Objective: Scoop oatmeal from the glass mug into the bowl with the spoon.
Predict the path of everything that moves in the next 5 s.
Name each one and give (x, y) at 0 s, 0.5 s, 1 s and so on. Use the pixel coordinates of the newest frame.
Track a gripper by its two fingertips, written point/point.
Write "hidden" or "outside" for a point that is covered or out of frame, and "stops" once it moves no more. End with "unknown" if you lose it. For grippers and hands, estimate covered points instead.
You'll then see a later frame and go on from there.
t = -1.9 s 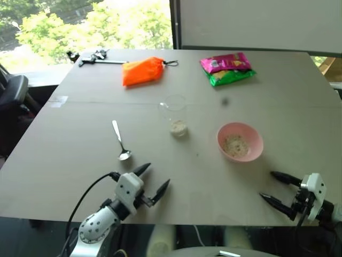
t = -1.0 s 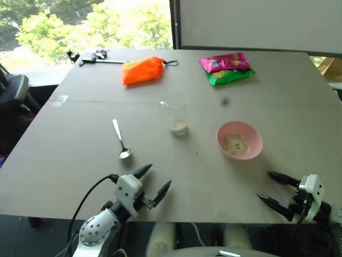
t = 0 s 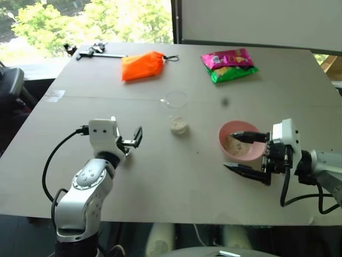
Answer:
metal spoon: (121, 141) (121, 141) (119, 137) (123, 149) (165, 167) (180, 171) (182, 170) (183, 167) (186, 160) (197, 135) (209, 111)
left gripper: (114, 125)/(141, 126) (110, 135)/(135, 135) (115, 137)/(123, 136) (120, 149)/(125, 148) (161, 169)/(165, 172) (176, 173)/(179, 177) (180, 170)/(183, 175) (180, 167)/(185, 173) (174, 156)/(185, 169) (160, 133)/(174, 144) (147, 109)/(164, 119)
right gripper: (230, 134)/(223, 164) (229, 131)/(221, 161) (228, 129)/(221, 158) (228, 128)/(220, 157) (213, 142)/(203, 164) (199, 145)/(187, 158) (192, 145)/(181, 152) (189, 144)/(186, 145) (191, 136)/(189, 137) (204, 110)/(202, 112) (218, 85)/(215, 87)

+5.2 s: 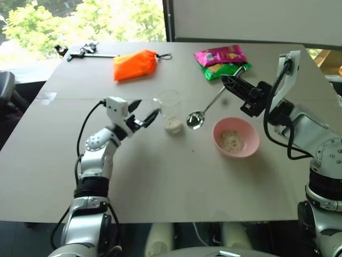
metal spoon: (214, 101) (217, 87) (208, 74) (187, 92) (183, 110) (189, 104) (199, 94) (208, 92) (216, 92) (223, 93) (224, 95)
clear glass mug: (171, 112) (170, 112) (172, 113) (176, 114) (178, 114) (180, 116) (185, 117) (191, 118) (195, 118) (199, 119) (199, 119)
left gripper: (142, 100)/(159, 109) (150, 97)/(161, 105) (161, 99)/(165, 102) (165, 98)/(169, 101) (168, 98)/(172, 101) (171, 98)/(174, 101) (175, 100)/(178, 102) (181, 101)/(184, 103) (184, 102)/(188, 105) (187, 103)/(190, 106) (188, 103)/(191, 106)
right gripper: (223, 75)/(221, 77) (226, 59)/(224, 62) (214, 45)/(211, 48) (186, 70)/(183, 72) (181, 93)/(178, 96) (193, 85)/(190, 87) (206, 72)/(203, 74) (220, 67)/(217, 70) (230, 69)/(227, 72) (239, 73)/(236, 75) (241, 76)/(238, 79)

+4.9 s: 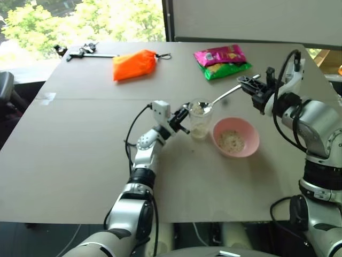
metal spoon: (224, 96) (227, 92) (226, 90) (256, 101) (263, 116) (252, 114) (226, 80) (206, 103) (190, 113) stops
clear glass mug: (199, 119) (199, 119) (199, 119) (198, 118) (197, 118) (197, 118) (197, 118) (195, 117) (185, 116) stops
left gripper: (188, 103)/(191, 106) (188, 103)/(191, 106) (188, 103)/(191, 105) (186, 103)/(190, 105) (185, 102)/(188, 105) (185, 102)/(189, 105) (185, 102)/(189, 105) (184, 101)/(187, 104) (172, 101)/(175, 103) (162, 101)/(175, 107) (153, 111)/(168, 118)
right gripper: (240, 77)/(237, 79) (245, 74)/(242, 76) (244, 71)/(241, 73) (278, 82)/(275, 85) (276, 96)/(273, 99) (256, 94)/(253, 97) (237, 53)/(234, 56) (216, 70)/(211, 73) (239, 70)/(236, 73) (248, 69)/(244, 72) (250, 84)/(240, 88)

